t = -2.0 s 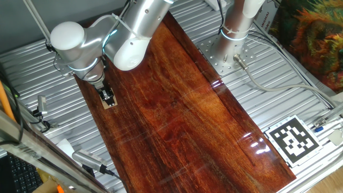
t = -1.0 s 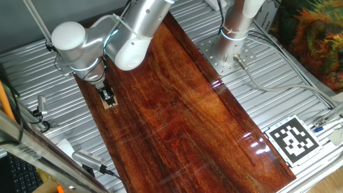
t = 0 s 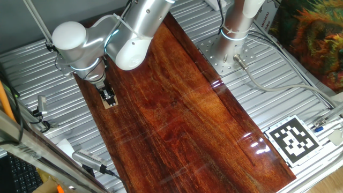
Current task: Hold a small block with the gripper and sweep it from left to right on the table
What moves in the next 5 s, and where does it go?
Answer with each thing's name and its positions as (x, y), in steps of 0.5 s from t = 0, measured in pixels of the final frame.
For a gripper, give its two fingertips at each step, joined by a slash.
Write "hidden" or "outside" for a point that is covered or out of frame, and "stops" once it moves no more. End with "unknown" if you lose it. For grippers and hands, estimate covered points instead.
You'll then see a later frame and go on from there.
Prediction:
small wooden block: (108, 99) (109, 98) (110, 98) (112, 97) (113, 96) (115, 95) (117, 95) (119, 94) (121, 93) (124, 92) (126, 91)
gripper: (113, 103)/(109, 93) (114, 102)/(110, 93) (115, 102)/(111, 92) (116, 101)/(112, 92) (118, 100)/(114, 91) (120, 100)/(115, 90) (122, 99)/(117, 89) (123, 98)/(118, 89) (125, 97)/(120, 88) (129, 96)/(124, 87) (131, 95)/(126, 86)

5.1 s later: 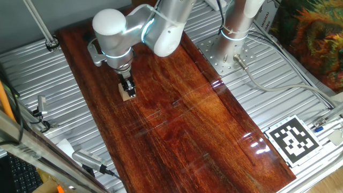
small wooden block: (127, 91) (129, 91) (132, 90) (136, 89) (138, 89) (139, 88) (141, 88) (143, 87) (146, 87) (148, 86) (150, 86)
gripper: (131, 95)/(127, 86) (133, 95)/(128, 86) (137, 93)/(132, 84) (140, 93)/(135, 84) (140, 94)/(135, 84) (141, 93)/(136, 84) (145, 92)/(140, 83) (146, 92)/(142, 83) (150, 91)/(145, 82) (152, 91)/(147, 82) (154, 90)/(149, 81)

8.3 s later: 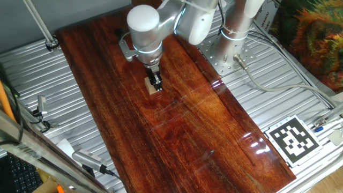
small wooden block: (153, 85) (151, 85) (149, 84) (148, 84) (146, 83) (145, 83) (143, 83) (141, 82) (140, 82) (138, 81) (136, 81)
gripper: (157, 89)/(152, 80) (156, 88)/(152, 79) (157, 89)/(152, 80) (157, 91)/(151, 82) (154, 92)/(149, 82) (147, 93)/(142, 84) (136, 95)/(131, 85) (121, 95)/(116, 85) (106, 93)/(102, 84) (96, 91)/(91, 81) (90, 89)/(85, 80)

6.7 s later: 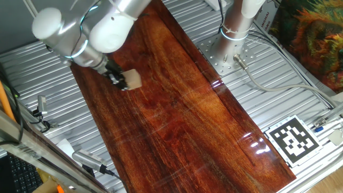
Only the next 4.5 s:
small wooden block: (131, 79) (139, 79) (139, 79) (139, 79) (138, 79) (137, 85) (135, 93) stops
gripper: (130, 86)/(127, 76) (136, 85)/(133, 75) (137, 85)/(133, 75) (137, 85)/(132, 76) (136, 86)/(132, 76) (137, 85)/(132, 76) (137, 87)/(131, 74) (139, 86)/(133, 75) stops

